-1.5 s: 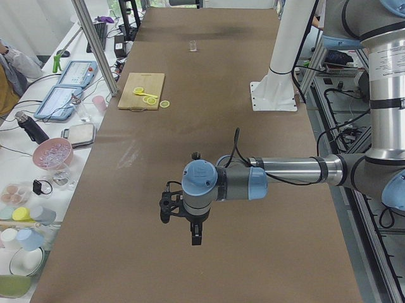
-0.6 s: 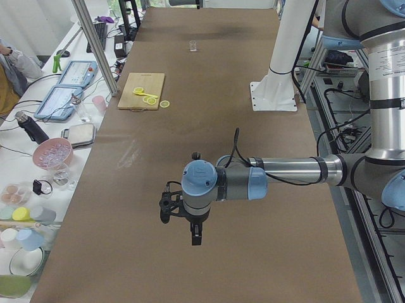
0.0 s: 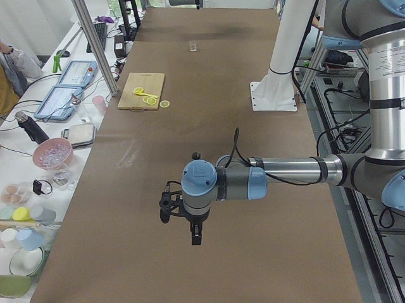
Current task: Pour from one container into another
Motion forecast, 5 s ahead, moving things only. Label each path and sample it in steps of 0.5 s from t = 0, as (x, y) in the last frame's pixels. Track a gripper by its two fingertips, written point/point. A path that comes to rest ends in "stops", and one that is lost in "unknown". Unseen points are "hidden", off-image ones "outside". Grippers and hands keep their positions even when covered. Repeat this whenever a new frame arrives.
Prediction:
robot's right gripper: (200, 11)/(200, 6) (199, 11)/(199, 6) (199, 11)/(199, 6) (199, 11)/(199, 6) (199, 11)/(199, 6) (199, 11)/(199, 6) (198, 11)/(198, 6) (195, 10)/(194, 5) (193, 15)/(189, 11) (191, 25)/(184, 22) (194, 30)/(185, 29)

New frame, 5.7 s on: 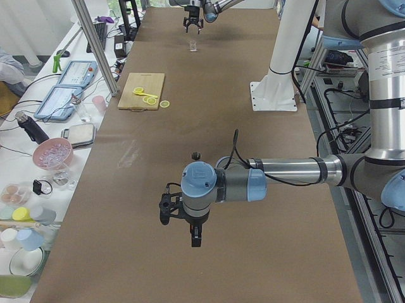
robot's left gripper: (195, 241)/(196, 215) (194, 237)/(194, 212) (186, 231)/(189, 206) (156, 225)/(168, 204) (150, 182)/(167, 170) (162, 145)/(181, 141) (175, 122)/(193, 119) (181, 114)/(200, 112) (192, 117)/(208, 114) (199, 122)/(214, 116) (209, 129)/(222, 120)
robot's right gripper: (200, 36)/(189, 35) (201, 39)/(190, 38) (202, 42)/(191, 41) (201, 44)/(190, 43) (199, 46)/(188, 46) (200, 48)/(189, 48) (200, 49)/(190, 48) (200, 49)/(191, 49) (200, 50)/(192, 50) (197, 48)/(191, 48) (191, 43)/(185, 43)

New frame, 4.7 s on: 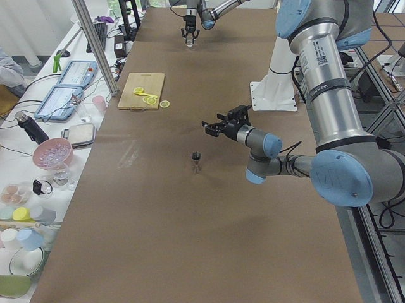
small clear glass cup: (190, 42) (187, 39) (184, 37) (183, 35) (183, 34) (186, 32) (189, 31) (191, 34) (193, 36) stops
robot's left gripper: (203, 123)/(217, 116) (213, 137)/(225, 126) (218, 147)/(227, 135) (224, 154)/(231, 141) (231, 160)/(235, 148) (235, 159)/(237, 145) (237, 152)/(239, 142) (240, 142)/(240, 142) (241, 138)/(241, 138) (240, 135)/(240, 135) (230, 137)/(230, 137)
robot's right gripper: (195, 46)/(189, 45) (189, 41)/(183, 40) (188, 39)/(182, 38) (188, 41)/(182, 40) (189, 39)/(183, 38) (193, 37)/(186, 36) (195, 36)/(188, 36) (198, 37)/(191, 38) (200, 43)/(193, 43) stops

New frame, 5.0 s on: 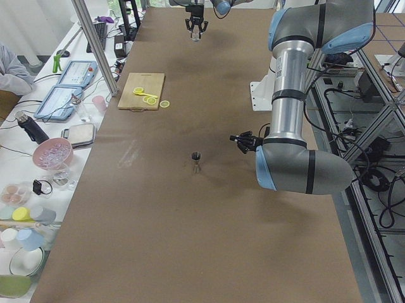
robot's left gripper: (230, 137)/(230, 137) (222, 144)/(222, 143) (217, 154)/(220, 144) (213, 163)/(216, 150) (206, 169)/(207, 155) (205, 170)/(205, 156) (201, 168)/(201, 155) (199, 168)/(198, 155) (198, 169)/(196, 158) stops

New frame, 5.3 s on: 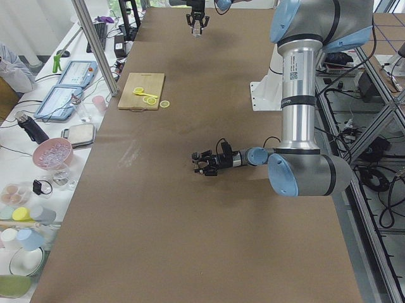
small clear glass cup: (197, 32) (197, 33) (197, 33) (197, 33) (197, 33) (196, 33) (196, 32) (192, 33) (188, 33) (184, 33) (177, 38)
steel jigger: (196, 162) (196, 155) (195, 143) (195, 120) (195, 97) (190, 86) (183, 77) (173, 69) (174, 66) (175, 64) (176, 62)
robot's left gripper: (195, 171)/(193, 161) (192, 166)/(191, 163) (191, 143)/(191, 140) (191, 113)/(191, 111) (191, 98)/(191, 96) (187, 89)/(187, 87) (179, 80)/(179, 79) (170, 71)/(170, 70) (170, 69)/(170, 67) (171, 67)/(172, 66) (172, 65)/(173, 63)
robot's right gripper: (203, 37)/(196, 37) (204, 38)/(197, 38) (204, 38)/(197, 38) (204, 39)/(197, 38) (204, 39)/(197, 38) (204, 38)/(197, 38) (204, 38)/(196, 37) (200, 38)/(192, 38) (198, 37)/(190, 37) (193, 39)/(186, 39) (185, 43)/(177, 43)

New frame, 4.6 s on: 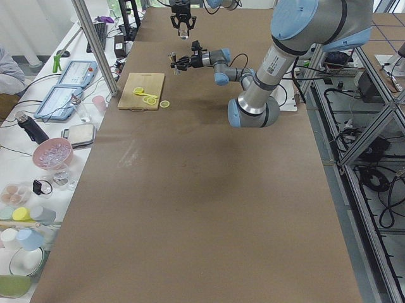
small clear glass cup: (184, 33) (175, 39) (172, 41) (169, 42) (168, 43) (166, 43) (165, 43) (165, 43) (165, 43) (165, 44) (166, 46)
robot's right gripper: (192, 40)/(184, 39) (183, 44)/(176, 44) (179, 46)/(171, 46) (178, 48)/(170, 48) (175, 49)/(168, 49) stops

